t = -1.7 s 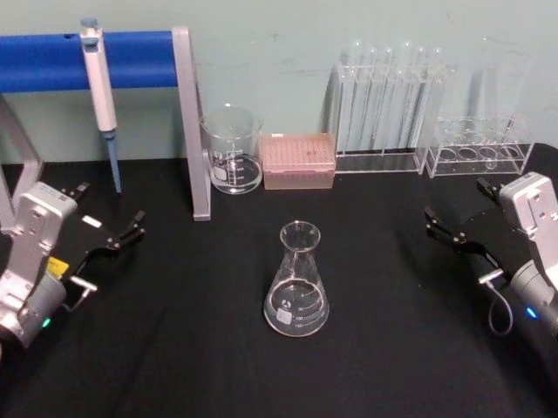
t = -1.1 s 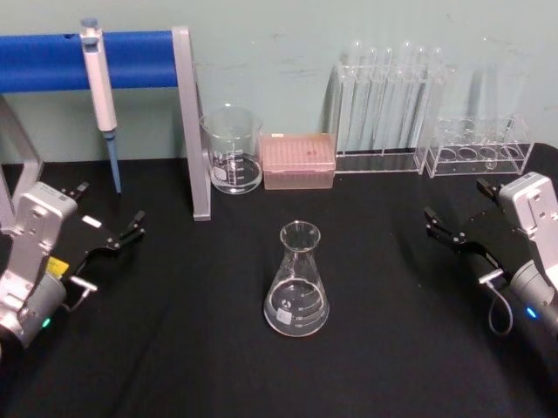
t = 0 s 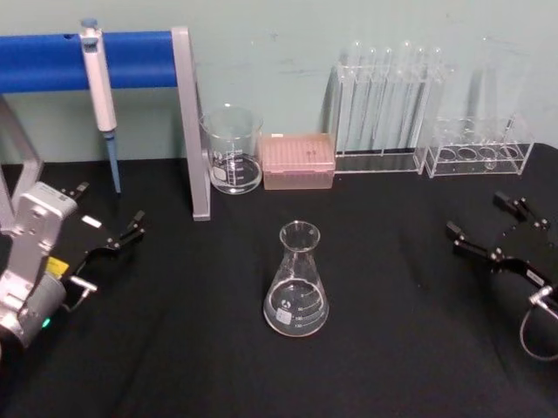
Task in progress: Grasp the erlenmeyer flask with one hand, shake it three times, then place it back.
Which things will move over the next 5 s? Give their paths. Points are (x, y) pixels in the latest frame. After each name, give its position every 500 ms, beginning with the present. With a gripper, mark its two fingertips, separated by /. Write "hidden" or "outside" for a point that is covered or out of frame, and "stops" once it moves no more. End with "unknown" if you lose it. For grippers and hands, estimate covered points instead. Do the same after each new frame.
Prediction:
robot's right gripper: (454, 229)/(499, 200) (426, 249)/(465, 212) (386, 260)/(417, 219) (349, 271)/(373, 226) (325, 279)/(346, 233) (306, 277)/(327, 233) (295, 271)/(316, 229) (288, 274)/(308, 230) (285, 270)/(307, 227) stops

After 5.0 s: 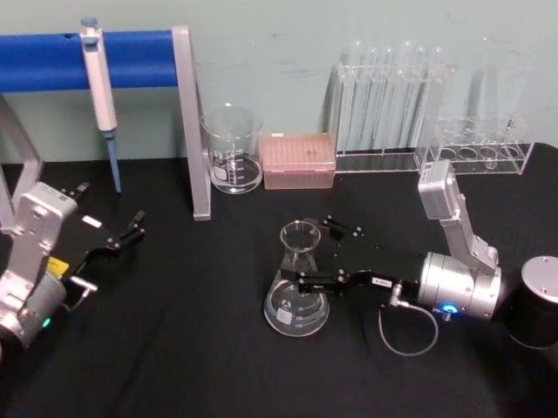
glass erlenmeyer flask: (297, 282) (298, 281) (298, 281) (298, 280) (301, 268) (312, 235) (350, 187) (383, 170) (383, 172) (303, 198) (270, 211)
robot's right gripper: (286, 269)/(308, 226) (286, 268)/(307, 226) (290, 259)/(302, 234) (291, 256)/(301, 237) (292, 254)/(302, 235) (308, 204)/(321, 186) (350, 147)/(370, 134) (403, 133)/(427, 124) (386, 139)/(410, 128) (300, 168)/(319, 149) (253, 192)/(269, 169)

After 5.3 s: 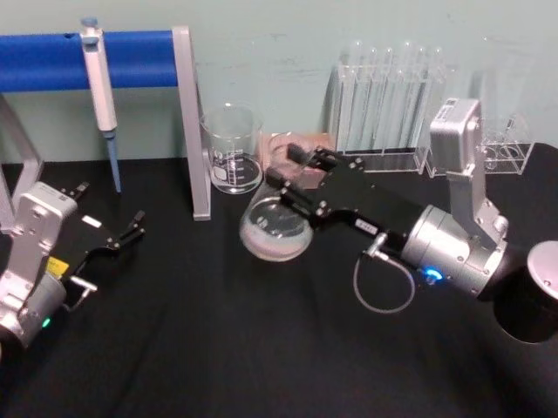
glass erlenmeyer flask: (279, 202) (374, 166) (417, 172) (330, 192) (272, 215) (323, 191) (377, 173) (384, 174) (323, 196) (300, 210) (301, 226)
robot's right gripper: (277, 172)/(295, 152) (376, 135)/(398, 123) (422, 138)/(446, 129) (330, 160)/(351, 145) (266, 186)/(283, 167) (306, 164)/(325, 147) (389, 138)/(411, 126) (388, 141)/(410, 129) (316, 165)/(336, 149) (293, 181)/(311, 162) (295, 197)/(311, 178)

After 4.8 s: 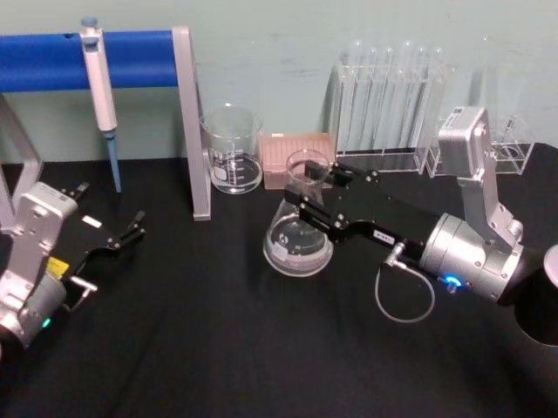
glass erlenmeyer flask: (300, 218) (303, 238) (305, 253) (304, 266) (304, 273) (304, 280) (304, 281) stops
robot's right gripper: (294, 190)/(311, 171) (296, 211)/(312, 192) (298, 226)/(312, 208) (297, 238)/(310, 220) (296, 247)/(309, 229) (296, 252)/(309, 234) (296, 255)/(309, 237) (295, 256)/(308, 238) (296, 256)/(309, 238) (291, 264)/(313, 234) (289, 268)/(317, 229)

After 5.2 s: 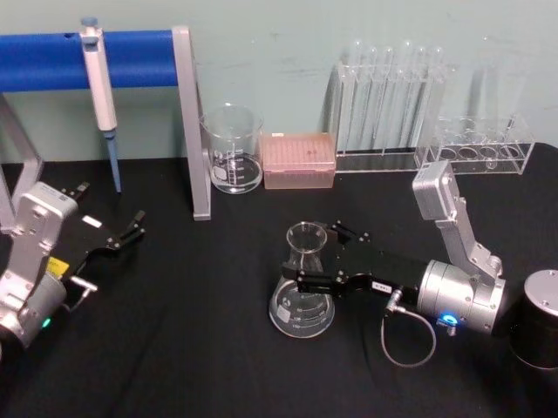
robot's right gripper: (289, 268)/(317, 229) (289, 269)/(317, 230) (298, 281)/(326, 241) (341, 292)/(369, 251) (391, 212)/(433, 185) (417, 180)/(469, 162) (415, 213)/(465, 199) (412, 218)/(461, 204) stops

